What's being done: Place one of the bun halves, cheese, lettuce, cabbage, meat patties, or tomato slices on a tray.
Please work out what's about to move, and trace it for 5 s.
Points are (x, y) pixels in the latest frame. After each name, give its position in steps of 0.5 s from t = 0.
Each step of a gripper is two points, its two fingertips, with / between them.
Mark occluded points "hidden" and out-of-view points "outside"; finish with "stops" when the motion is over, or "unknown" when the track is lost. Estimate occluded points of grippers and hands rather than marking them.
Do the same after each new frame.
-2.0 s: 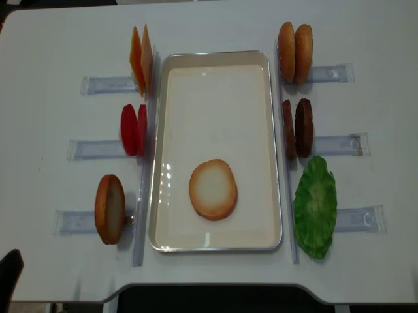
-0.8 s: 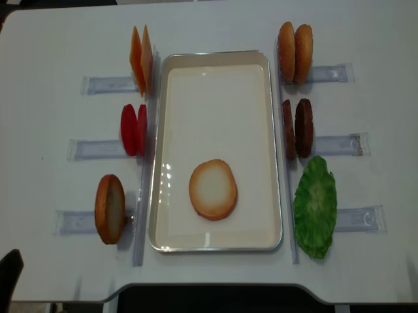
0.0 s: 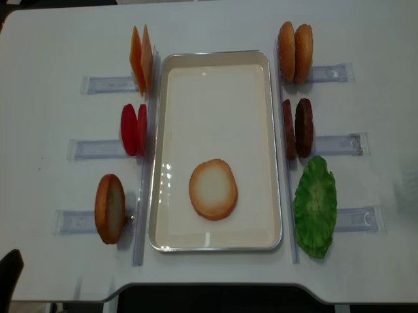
green lettuce leaf: (317, 204) (317, 204) (317, 204) (317, 204) (317, 204) (317, 204) (317, 204) (317, 204) (317, 204) (317, 204) (305, 195)
right black gripper: outside outside outside (328, 174)/(386, 178) (319, 175)/(373, 177) (314, 181)/(366, 182) (312, 187)/(363, 189) (313, 187)/(360, 190) (319, 187)/(346, 189) (324, 188)/(332, 188) (313, 180)/(319, 180)

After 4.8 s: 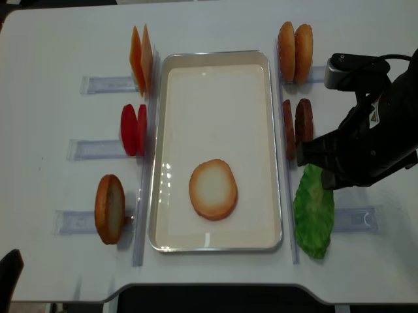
green lettuce leaf: (317, 203) (293, 186) (269, 168) (245, 151) (210, 163) (187, 172) (187, 177) (193, 180) (197, 183) (201, 185) (205, 186)
right black gripper: (325, 188)/(331, 188) (300, 171)/(307, 171) (276, 153)/(282, 153) (252, 136)/(258, 136) (213, 147)/(218, 147) (190, 156)/(196, 157) (189, 162)/(195, 162) (197, 164)/(202, 164) (207, 166)/(212, 166) (214, 167)/(219, 167) (219, 168)/(224, 168)

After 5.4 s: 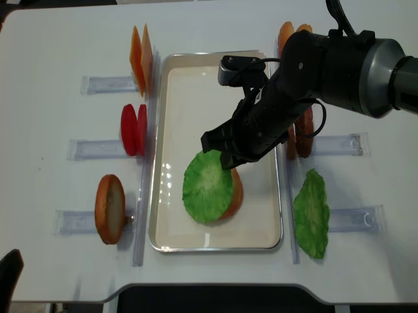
right black gripper: (223, 168)/(229, 168) (226, 170)/(248, 166) (239, 158)/(270, 151) (261, 128)/(295, 120) (321, 93)/(357, 90) (377, 67)/(415, 68) outside outside outside outside outside

